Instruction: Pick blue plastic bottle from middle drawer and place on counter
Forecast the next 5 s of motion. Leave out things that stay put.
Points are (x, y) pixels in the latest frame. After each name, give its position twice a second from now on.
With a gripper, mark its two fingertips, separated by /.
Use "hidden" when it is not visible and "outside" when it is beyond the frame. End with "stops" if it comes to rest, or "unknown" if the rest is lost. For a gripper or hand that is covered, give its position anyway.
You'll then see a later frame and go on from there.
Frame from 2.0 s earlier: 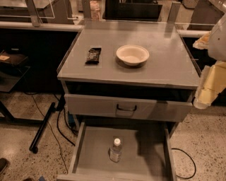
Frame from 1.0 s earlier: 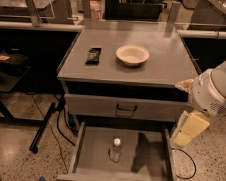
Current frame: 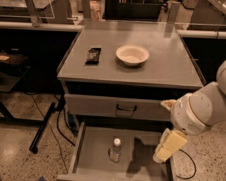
robot gripper with yellow fingers: (157, 160)/(161, 103) (149, 165)/(155, 111) (146, 168)/(151, 115) (142, 174)/(148, 122) (137, 179)/(145, 130) (134, 180)/(143, 134) (129, 180)/(143, 138) (126, 178)/(141, 139) (118, 175)/(135, 138) (109, 170)/(127, 135) (106, 167)/(124, 133)

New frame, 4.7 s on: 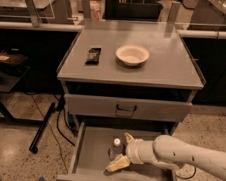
clear plastic bottle with white cap: (116, 151) (116, 151) (116, 151) (116, 151) (115, 152) (115, 152) (115, 153) (123, 150) (134, 142) (139, 135) (144, 128)
robot gripper with yellow fingers: (108, 169)/(125, 134) (106, 167)/(123, 133) (106, 166)/(123, 135) (106, 163)/(122, 136) (107, 157)/(118, 140) (108, 154)/(116, 142) (109, 154)/(118, 142) (116, 150)/(126, 138) (126, 141)/(137, 130) (131, 135)/(142, 124) (136, 128)/(147, 117)

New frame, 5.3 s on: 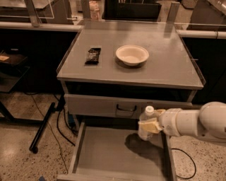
clear plastic bottle with white cap: (147, 124) (152, 117) (154, 113) (162, 100) (169, 88) (175, 77) (177, 67) (179, 58) (179, 53) (178, 51) (177, 48)
robot gripper with yellow fingers: (139, 123)/(151, 112) (143, 116)/(156, 105) (145, 113)/(159, 101) (153, 100)/(166, 88) (159, 89)/(173, 75) (163, 78)/(178, 63) (165, 69)/(180, 53) (167, 60)/(182, 45) (167, 55)/(182, 41) (167, 52)/(181, 38) (167, 49)/(180, 36)

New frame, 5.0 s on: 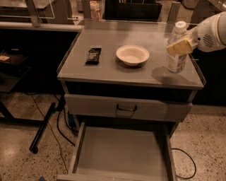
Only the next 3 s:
clear plastic bottle with white cap: (177, 48) (176, 48) (177, 49) (177, 51) (177, 53) stops

